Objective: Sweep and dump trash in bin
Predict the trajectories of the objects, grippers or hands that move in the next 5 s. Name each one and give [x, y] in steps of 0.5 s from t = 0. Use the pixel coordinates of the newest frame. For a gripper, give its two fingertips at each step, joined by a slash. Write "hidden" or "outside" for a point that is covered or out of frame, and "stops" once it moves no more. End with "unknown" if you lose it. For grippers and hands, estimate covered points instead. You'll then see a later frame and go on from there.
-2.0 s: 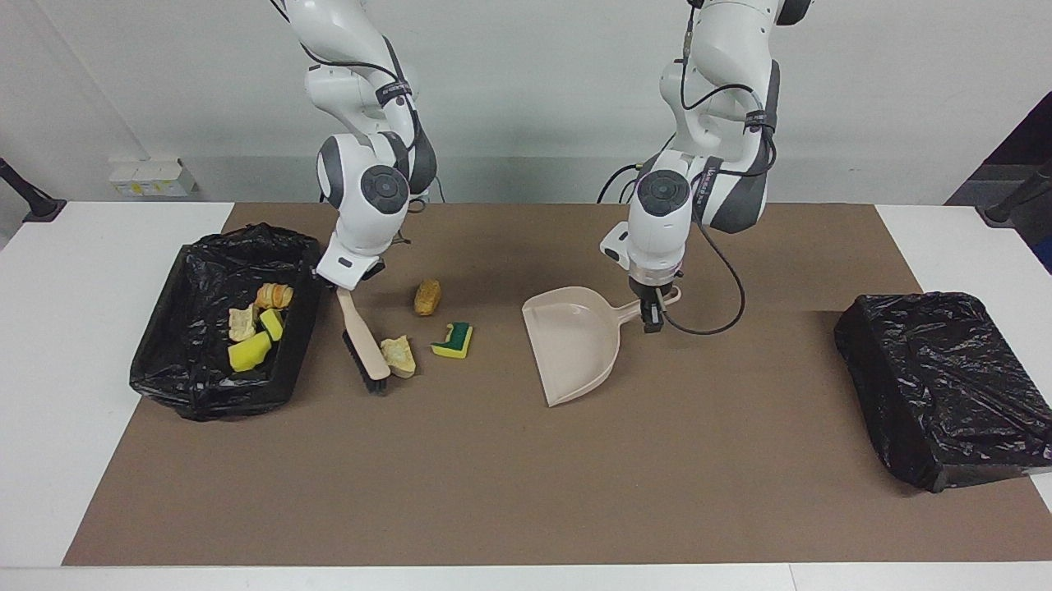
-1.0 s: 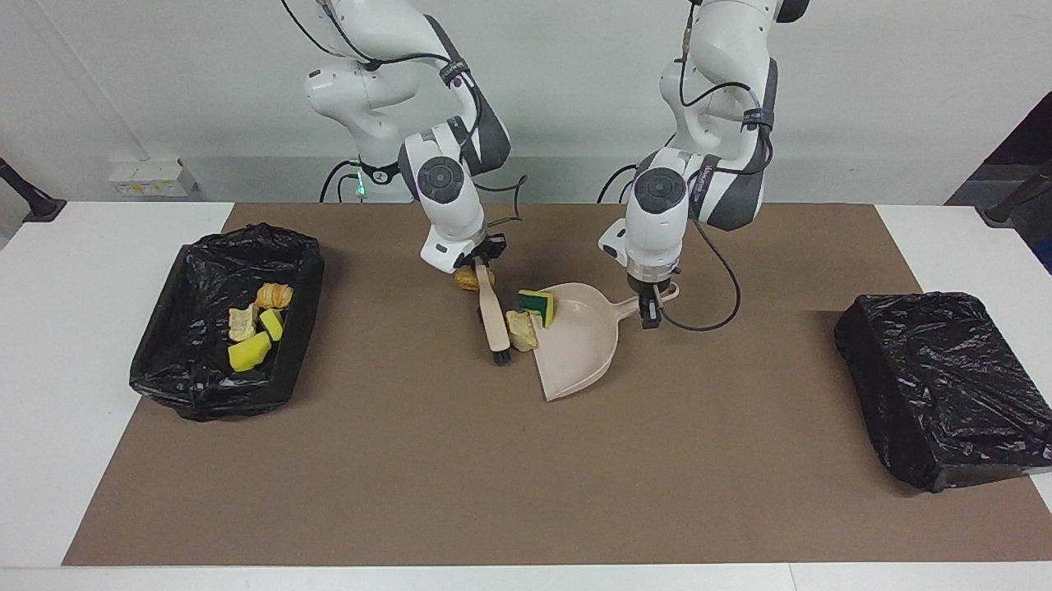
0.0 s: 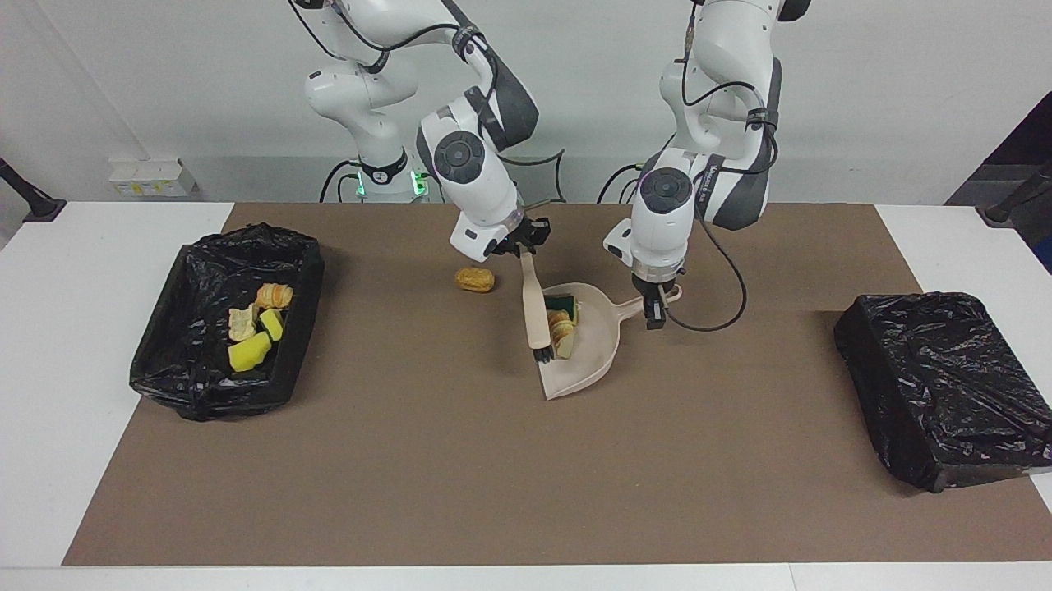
beige hand brush: [534, 304] [415, 260] [439, 261] [484, 263] [543, 264] [541, 258] [513, 242] [492, 241] [480, 243] stops
beige dustpan: [580, 335] [580, 304] [571, 292] [571, 291] [574, 292] [577, 293] [579, 297] [581, 298] [582, 299] [582, 300] [584, 308]
yellow and green sponge: [559, 307] [560, 280] [555, 267] [561, 267] [578, 271] [581, 272] [585, 278] [587, 279] [587, 279] [585, 281] [575, 290]
pale croissant piece: [561, 333] [562, 303] [557, 288] [567, 290] [592, 297] [595, 298] [595, 304] [597, 305] [597, 305] [597, 307] [597, 317]
golden brown nugget: [475, 279] [475, 279] [478, 279] [509, 282] [566, 289] [569, 290] [562, 296] [564, 297] [564, 297] [563, 302] [557, 324]
robot's left gripper: [649, 315]/[650, 318] [649, 298]/[648, 301] [638, 286]/[637, 289] [637, 288]/[637, 291] [645, 290]/[645, 293] [647, 295]/[647, 298] [654, 306]/[655, 309] [655, 305]/[656, 309] [647, 294]/[651, 313] [641, 296]/[644, 308] [641, 297]/[644, 309]
robot's right gripper: [466, 233]/[479, 231] [414, 212]/[425, 213] [449, 217]/[460, 218] [518, 227]/[528, 226] [544, 223]/[555, 221] [519, 213]/[530, 211] [485, 199]/[497, 197] [467, 199]/[479, 197] stops

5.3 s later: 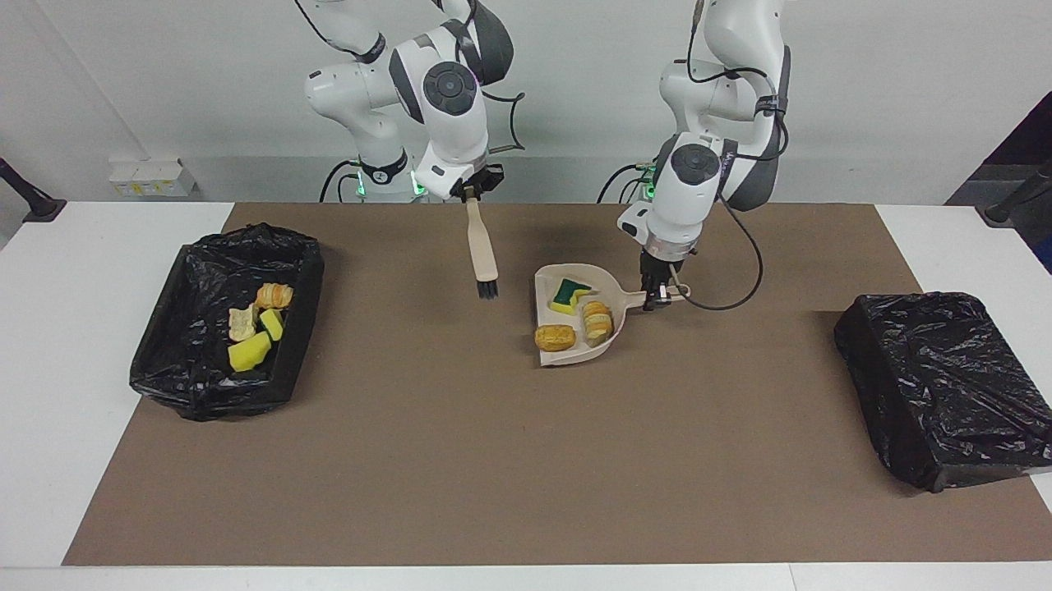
beige hand brush: [480, 243] [484, 241] [516, 237] [548, 240] stops
beige dustpan: [585, 312] [634, 314] [730, 319] [888, 321] [985, 333] [1010, 345] [1013, 347] [1014, 342] [1033, 312] [1018, 309] [934, 324]
yellow and green sponge: [570, 295] [615, 296] [705, 299] [849, 298] [948, 308] [983, 319] [979, 319] [950, 321] [911, 325] stops
pale croissant piece: [597, 322] [646, 324] [744, 324] [898, 320] [1001, 328] [1036, 337] [1020, 341] [969, 350] [920, 361] stops
golden brown nugget: [554, 337] [610, 340] [731, 347] [917, 348] [1024, 359] [1046, 372] [1003, 369] [936, 360] [897, 358] stops
robot's left gripper: [647, 298]/[650, 311] [704, 300]/[710, 313] [825, 295]/[838, 307] [941, 277]/[959, 289] [1041, 292]/outside outside outside outside outside outside [1004, 293]/[1015, 309]
robot's right gripper: [464, 200]/[476, 198] [468, 198]/[479, 196] [527, 195]/[538, 194] [544, 208]/[554, 207] [543, 210]/[553, 210] [542, 212]/[552, 212] [540, 213]/[550, 213] [532, 213]/[557, 212] [521, 225]/[561, 224] [468, 269]/[513, 271] [366, 293]/[417, 293]

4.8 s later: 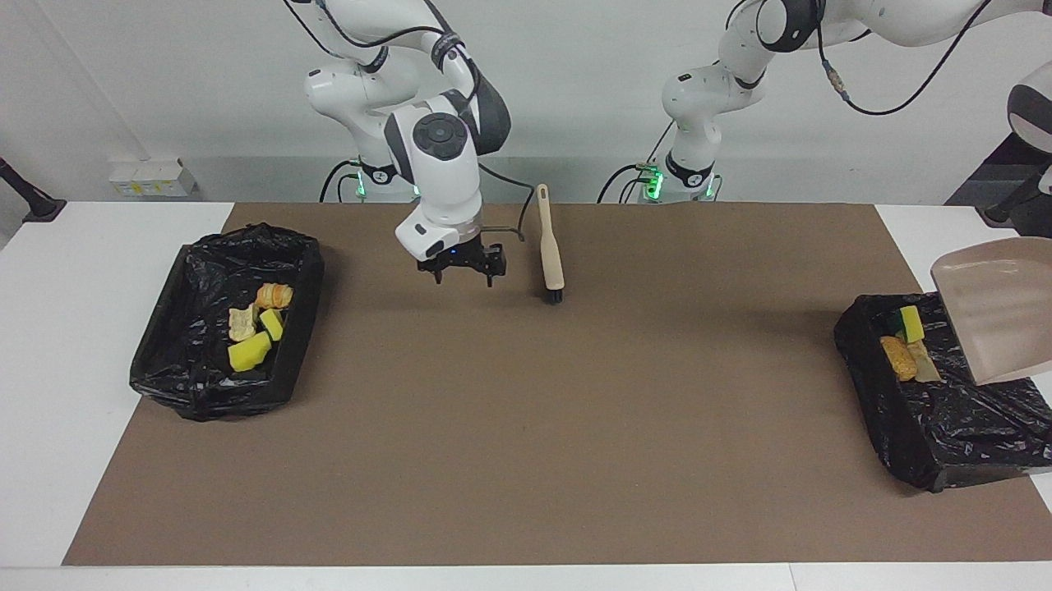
beige dustpan: [1009, 309] [855, 341] [654, 376] [595, 400] [574, 395] stops
robot's left gripper: outside [889, 305]/[900, 320] [720, 316]/[733, 328] [605, 341]/[621, 347] [550, 334]/[565, 333] [550, 342]/[582, 339] [603, 333]/[652, 337] [727, 292]/[782, 299] [813, 256]/[874, 261] [815, 250]/[878, 260] [824, 250]/[886, 259]
robot's right gripper: [417, 290]/[465, 292] [319, 265]/[374, 267] [262, 200]/[321, 207] [219, 194]/[278, 202] [213, 206]/[270, 213] [217, 199]/[274, 203] [217, 177]/[277, 181] [216, 180]/[276, 185] [219, 181]/[279, 185] stops

